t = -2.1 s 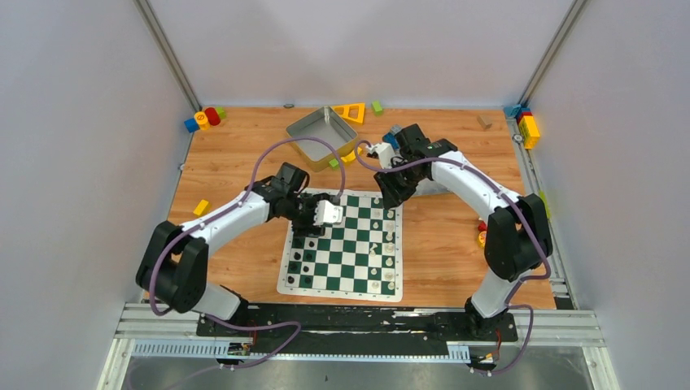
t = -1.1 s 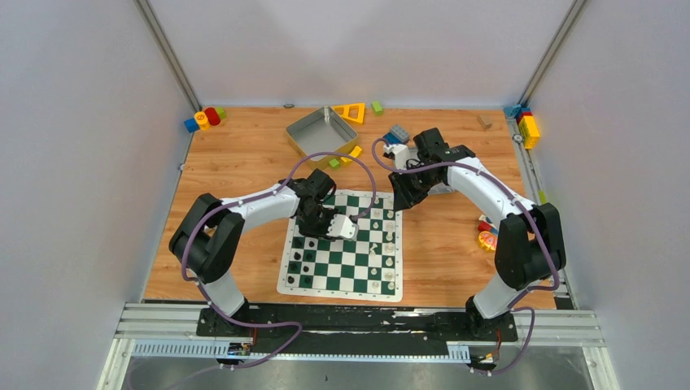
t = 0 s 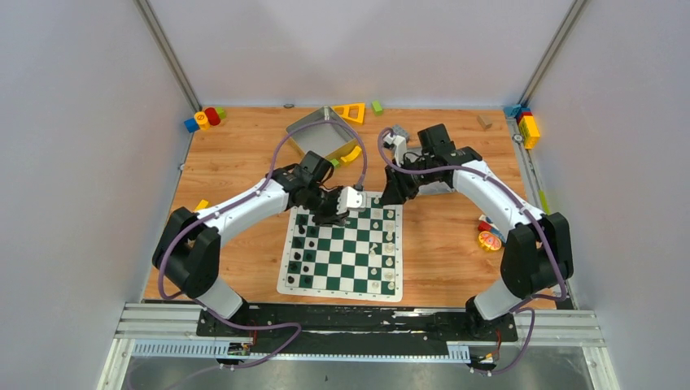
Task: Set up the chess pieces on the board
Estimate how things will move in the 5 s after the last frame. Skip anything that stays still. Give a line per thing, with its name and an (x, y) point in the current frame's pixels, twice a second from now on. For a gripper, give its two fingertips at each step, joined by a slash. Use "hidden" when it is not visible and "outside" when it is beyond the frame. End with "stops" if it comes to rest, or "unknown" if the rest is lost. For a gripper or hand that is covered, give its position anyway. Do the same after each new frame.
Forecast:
robot's left gripper: (344, 221)/(344, 225) (360, 208)/(361, 211) (362, 206)/(363, 209) (362, 206)/(362, 209) (350, 196)/(356, 221) (318, 182)/(328, 210) (303, 181)/(315, 209) (302, 184)/(314, 212) (301, 184)/(313, 212) (301, 185)/(313, 213) (295, 182)/(308, 210)
robot's right gripper: (380, 203)/(384, 199) (366, 198)/(369, 193) (361, 205)/(364, 201) (363, 206)/(363, 205) (367, 207)/(368, 206) (379, 224)/(380, 222) (377, 230)/(378, 228) (378, 234)/(379, 232) (377, 235)/(377, 234) (375, 238)/(379, 231) (376, 234)/(380, 226)

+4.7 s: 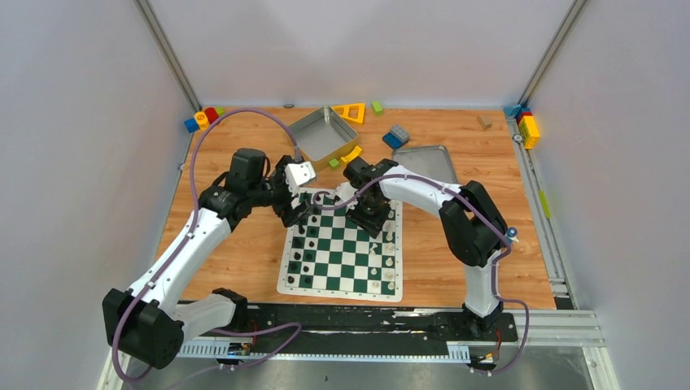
robot's left gripper: (299, 184)/(312, 212) (292, 182)/(306, 210) (290, 183)/(304, 210) (289, 183)/(303, 210) (289, 182)/(303, 210) (289, 182)/(303, 210) (288, 182)/(303, 209) (288, 183)/(302, 210) (291, 189)/(305, 215) (314, 191)/(321, 211) (341, 195)/(343, 212)
robot's right gripper: (374, 237)/(378, 228) (379, 241)/(383, 234) (377, 243)/(380, 237) (377, 247)/(380, 242) (376, 248)/(378, 243) (375, 249)/(377, 244) (374, 248)/(376, 245) (374, 247)/(375, 246) (365, 238)/(366, 236) (355, 213)/(356, 212) (352, 203)/(352, 202)

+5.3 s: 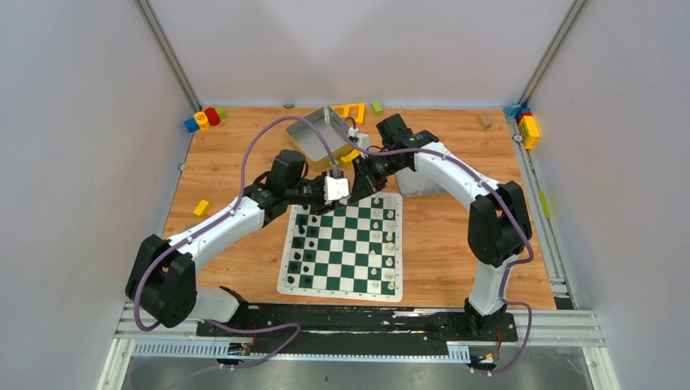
robot's left gripper: (346, 191)/(347, 206) (348, 191)/(349, 201) (348, 198)/(348, 200) (349, 200)/(349, 201) (354, 210)/(354, 212) (372, 229)/(371, 231) (370, 244)/(370, 245) stops
robot's right gripper: (351, 200)/(352, 200) (351, 200)/(352, 200) (351, 200)/(352, 200) (353, 201)/(356, 199) (390, 185)/(396, 182) (426, 184)/(433, 182) stops

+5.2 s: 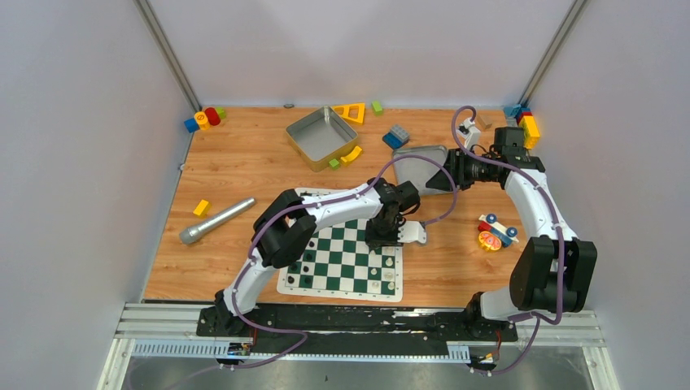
robot's left gripper: (374, 245)/(373, 250) (366, 240)/(366, 246) (372, 248)/(370, 255) (374, 249)/(373, 255) (374, 250)/(373, 257) (374, 253)/(373, 256) (373, 257)/(373, 258) (375, 260)/(375, 261) (376, 260)/(375, 262) (375, 249)/(372, 261) (344, 191)/(347, 220)

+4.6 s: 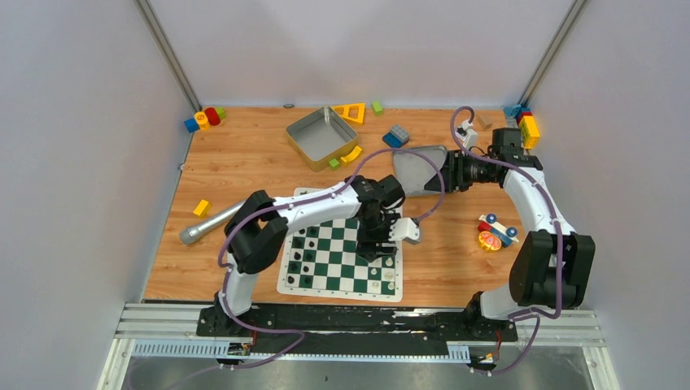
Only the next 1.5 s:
robot's left gripper: (375, 240)/(371, 261) (327, 178)/(335, 207) (219, 149)/(254, 163) (204, 192)/(240, 196)
robot's right gripper: (425, 186)/(431, 185) (431, 180)/(444, 176) (457, 146)/(490, 140) (453, 196)/(486, 188)

